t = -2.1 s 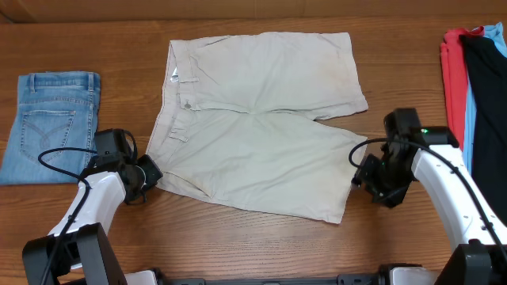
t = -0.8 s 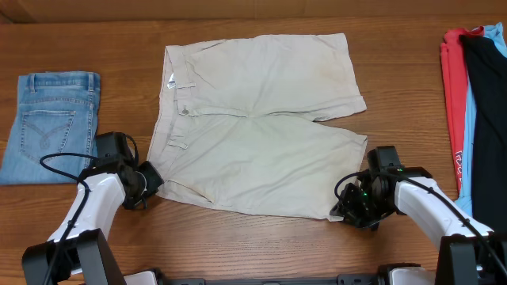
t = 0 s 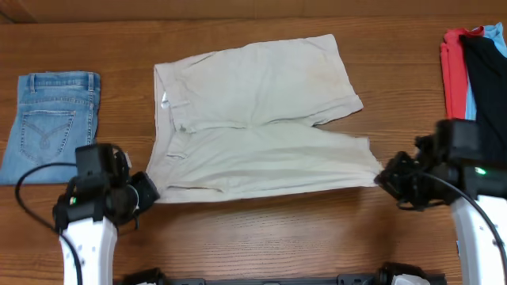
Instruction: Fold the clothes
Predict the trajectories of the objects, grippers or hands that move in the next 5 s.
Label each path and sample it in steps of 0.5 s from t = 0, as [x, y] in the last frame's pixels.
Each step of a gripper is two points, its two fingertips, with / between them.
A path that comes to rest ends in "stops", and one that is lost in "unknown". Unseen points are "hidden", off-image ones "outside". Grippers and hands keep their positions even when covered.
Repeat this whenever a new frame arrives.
beige shorts: [257, 123] [257, 127] [260, 133] [261, 133] [260, 131] [257, 129] [256, 127] stops
robot's left gripper: [149, 195]/[149, 195] [152, 204]/[153, 204] [140, 187]/[140, 187] [139, 172]/[139, 172] [145, 141]/[145, 141] [147, 134]/[147, 134] [144, 129]/[145, 128] [133, 134]/[143, 126] [124, 141]/[139, 129] [132, 148]/[147, 137] [153, 144]/[169, 134]
robot's right gripper: [377, 181]/[377, 181] [402, 187]/[402, 187] [421, 144]/[421, 144] [405, 132]/[405, 132] [374, 82]/[374, 82] [350, 68]/[350, 68] [343, 69]/[343, 69] [343, 65]/[344, 65] [347, 60]/[358, 61] [343, 88]/[357, 89] [331, 103]/[343, 105]

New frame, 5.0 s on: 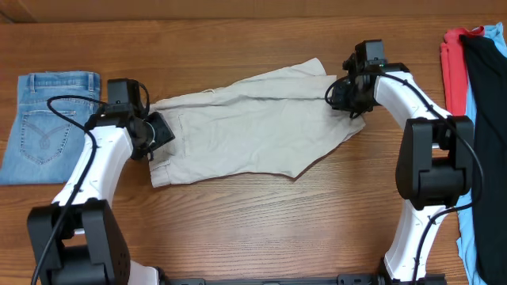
beige shorts: [253, 127] [253, 127] [253, 127] [253, 127] [253, 127] [256, 135] [261, 141] [265, 142] stops
robot's left gripper: [153, 144]/[169, 134] [163, 157]/[179, 148] [162, 159]/[179, 150] [160, 161]/[179, 152] [160, 162]/[179, 152] [159, 162]/[179, 153] [162, 164]/[179, 157] stops
robot's right gripper: [331, 103]/[343, 105] [327, 80]/[340, 82] [318, 80]/[333, 81] [351, 93]/[371, 98] [342, 125]/[364, 131] [352, 143]/[352, 143] [364, 158]/[364, 159] [382, 112]/[393, 116] [333, 112]/[340, 111] [325, 94]/[333, 94] [325, 97]/[338, 98]

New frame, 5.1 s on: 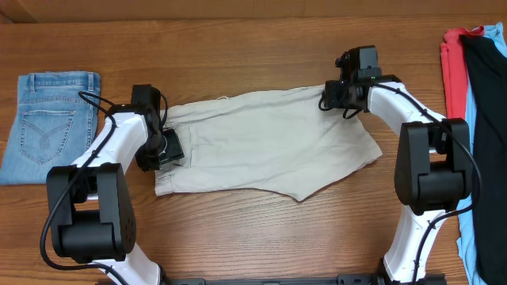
beige shorts: [266, 142] [266, 142] [266, 142] [266, 142] [268, 142] [235, 143] [214, 141] [212, 137] [212, 135] [217, 135] [223, 136]
robot's left gripper: [158, 165]/[178, 158] [144, 140]/[175, 130] [141, 156]/[173, 143] [158, 157]/[181, 146] [174, 155]/[175, 154] [124, 140]/[125, 139] [123, 122]/[125, 121] [132, 115]/[134, 114] [135, 107]/[136, 106] [147, 107]/[148, 106] [165, 108]/[167, 107]
robot's right gripper: [324, 99]/[340, 100] [337, 66]/[366, 68] [342, 86]/[372, 88] [342, 87]/[372, 89] [342, 88]/[372, 90] [326, 91]/[345, 91] [244, 117]/[252, 115] [206, 150]/[214, 147] [196, 154]/[203, 151] [199, 159]/[208, 157] [276, 116]/[289, 116]

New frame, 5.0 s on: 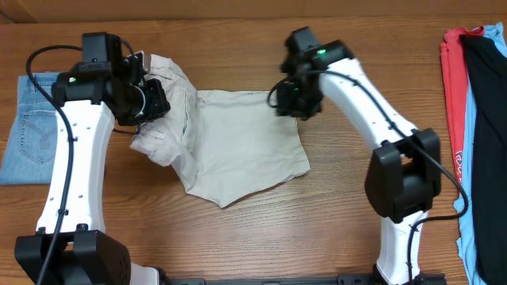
beige shorts: [223, 136] [230, 136] [234, 137] [237, 139] [246, 140] [253, 143] [257, 144] [260, 147] [261, 148] [261, 148] [266, 148]
robot's left gripper: [165, 108]/[167, 107] [189, 108]/[191, 107] [201, 106]/[203, 106] [211, 109]/[212, 109] [226, 110]/[228, 109] [241, 114]/[243, 114] [258, 112]/[260, 111] [263, 114]/[280, 110] [248, 109]/[267, 105] [223, 96]/[246, 95] [224, 115]/[245, 114]
robot's right gripper: [276, 116]/[289, 116] [304, 137]/[317, 137] [301, 157]/[315, 156] [298, 155]/[313, 155] [298, 156]/[313, 155] [298, 156]/[313, 156] [298, 156]/[313, 155] [298, 156]/[313, 155] [311, 160]/[327, 161] [311, 133]/[333, 135] [289, 166]/[308, 166]

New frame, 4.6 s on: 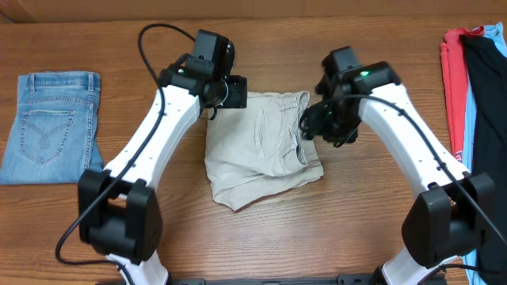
beige shorts: [261, 148] [267, 148] [274, 148] [282, 146] [286, 146] [284, 147] [282, 154] [284, 154] [284, 154] [263, 145] [229, 130]
robot's left gripper: [224, 96]/[246, 95] [224, 116]/[245, 116] [221, 124]/[242, 124] [223, 101]/[247, 105] [234, 86]/[258, 96] [236, 117]/[250, 123] [234, 148]/[236, 148] [230, 141]/[246, 143] [239, 91]/[270, 98] [251, 113]/[277, 118] [275, 128]/[276, 128]
robot's right gripper: [301, 140]/[326, 141] [298, 173]/[303, 173] [324, 161]/[335, 162] [333, 133]/[358, 136] [319, 147]/[346, 157] [314, 162]/[337, 172] [319, 157]/[331, 162] [323, 151]/[343, 154] [323, 151]/[344, 155] stops

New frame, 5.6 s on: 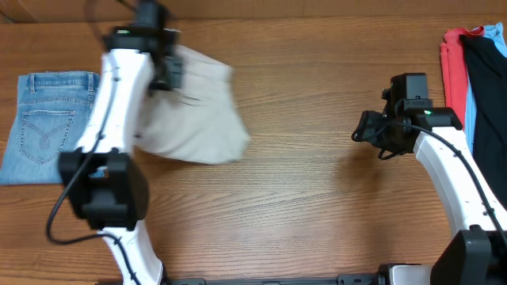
beige shorts: [189, 111] [118, 106] [90, 99] [71, 95] [67, 101] [66, 104] stops
robot's left gripper: [165, 82]/[166, 83] [88, 80]/[90, 80] [50, 75]/[52, 75] [27, 76]/[29, 76] [11, 86]/[29, 86] outside/[41, 84] [116, 62]/[158, 62] [163, 87]/[201, 84] [135, 92]/[186, 98] [106, 160]/[160, 158] [108, 177]/[160, 175]
robot's right gripper: [356, 133]/[379, 140] [357, 139]/[381, 145] [357, 139]/[381, 145] [357, 139]/[381, 145] [357, 139]/[381, 146] [357, 139]/[381, 146] [350, 132]/[386, 142] [344, 109]/[383, 115] [361, 110]/[404, 117] [366, 168]/[408, 174] [365, 170]/[407, 177]

